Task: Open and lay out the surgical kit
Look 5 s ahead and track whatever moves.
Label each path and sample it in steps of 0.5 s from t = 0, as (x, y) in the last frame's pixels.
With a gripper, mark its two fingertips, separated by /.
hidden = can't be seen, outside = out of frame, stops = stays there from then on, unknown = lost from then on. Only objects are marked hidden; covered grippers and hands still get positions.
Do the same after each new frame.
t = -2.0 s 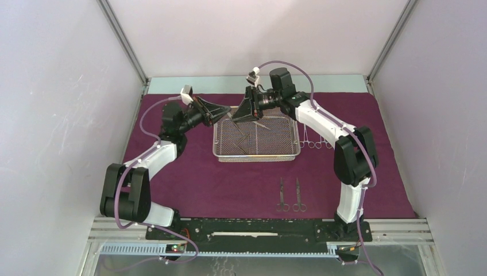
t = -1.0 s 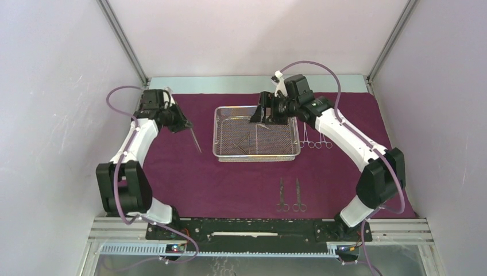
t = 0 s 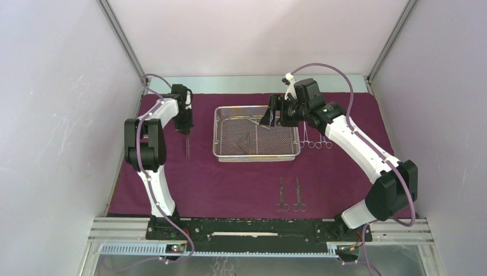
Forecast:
robot's left gripper: (188, 134)/(188, 134) (188, 134)/(189, 134) (184, 133)/(193, 133) (184, 123)/(203, 118) (192, 132)/(211, 127) (193, 139)/(212, 136) stops
robot's right gripper: (261, 123)/(276, 123) (262, 125)/(277, 125) (262, 124)/(277, 125) (262, 126)/(278, 126) (264, 126)/(279, 126) (251, 131)/(264, 128) (250, 142)/(257, 141) (248, 145)/(253, 145) (249, 148)/(251, 147) stops

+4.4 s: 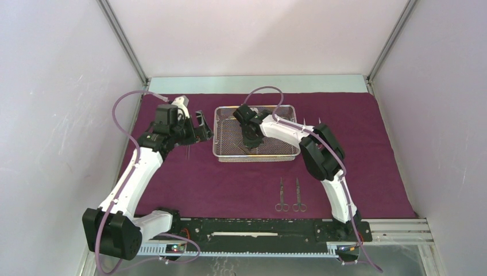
slim steel tweezers: (249, 143) (252, 141) (255, 140) (257, 139) (256, 150) (253, 168) (248, 183) (245, 191) stops
robot's right gripper: (250, 148)/(250, 148) (251, 148)/(251, 148) (255, 138)/(255, 138) (258, 136)/(258, 136) (255, 144)/(255, 144) (255, 175)/(255, 175) (246, 192)/(246, 192) (245, 197)/(245, 197) (244, 198)/(246, 198) (240, 193)/(250, 193) (238, 166)/(258, 163)

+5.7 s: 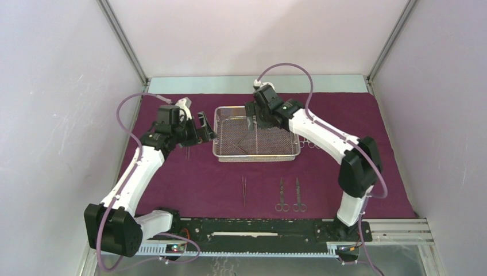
slim steel tweezers: (241, 149) (241, 149) (241, 149) (241, 149) (242, 149) (244, 148) (245, 148) (246, 145) (246, 142) (244, 154) (240, 175)
robot's right gripper: (250, 126)/(269, 123) (245, 137)/(259, 132) (245, 147)/(253, 143) (246, 153)/(251, 149) (247, 155)/(250, 153) (249, 154)/(250, 154) (252, 150)/(252, 150) (252, 144)/(252, 144) (249, 142)/(249, 142) (246, 159)/(246, 159) (239, 184)/(239, 184)

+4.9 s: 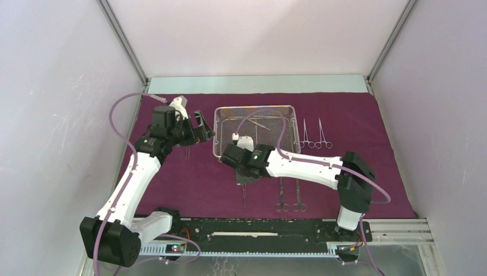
slim steel tweezers: (240, 173) (234, 188) (235, 192) stops
robot's right gripper: (242, 181)/(242, 181) (233, 194)/(233, 194) (235, 197)/(235, 197) (234, 199)/(237, 199) (233, 198)/(239, 198) (235, 170)/(252, 168) (253, 139)/(271, 138) (244, 124)/(257, 124) (247, 126)/(255, 126) (247, 130)/(253, 131) (248, 131)/(250, 132)

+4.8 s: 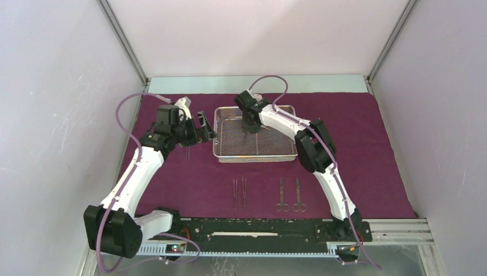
short steel tweezers: (245, 136) (246, 136) (247, 132) (247, 128) (243, 130) (240, 133) (239, 141) (236, 148) (239, 150) (237, 157) (231, 157)
robot's left gripper: (198, 139)/(216, 135) (198, 139)/(216, 135) (198, 139)/(216, 135) (198, 139)/(216, 135) (199, 140)/(217, 135) (203, 141)/(220, 137) (214, 143)/(225, 137) (220, 142)/(227, 136) (220, 143)/(227, 137) (220, 144)/(223, 140) (220, 146)/(223, 141)
robot's right gripper: (248, 131)/(251, 131) (248, 132)/(248, 132) (249, 130)/(249, 130) (247, 121)/(247, 121) (240, 120)/(240, 120) (235, 123)/(235, 123) (234, 132)/(234, 132) (229, 139)/(229, 139) (233, 140)/(233, 140) (229, 149)/(229, 149) (224, 149)/(224, 149)

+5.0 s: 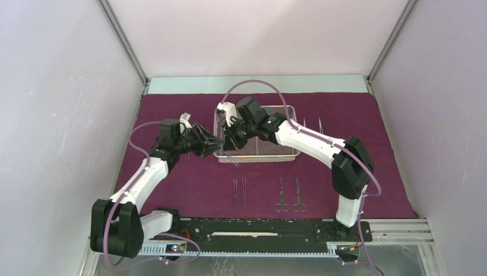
short steel tweezers: (231, 157) (228, 157) (227, 156) (227, 157) (228, 157) (221, 142) (219, 136) (217, 125) (217, 119) stops
robot's left gripper: (220, 146)/(223, 141) (220, 145)/(223, 141) (221, 143)/(223, 142) (222, 144)/(222, 144) (222, 145)/(222, 145) (212, 129)/(212, 129) (209, 124)/(209, 124) (212, 116)/(212, 116) (214, 108)/(214, 108) stops
robot's right gripper: (224, 149)/(224, 149) (222, 146)/(222, 146) (221, 146)/(221, 146) (222, 146)/(222, 146) (228, 138)/(233, 137) (229, 141)/(240, 145) (227, 129)/(236, 142) (231, 113)/(236, 131) (231, 110)/(234, 128) (226, 105)/(228, 121) (225, 109)/(227, 123)

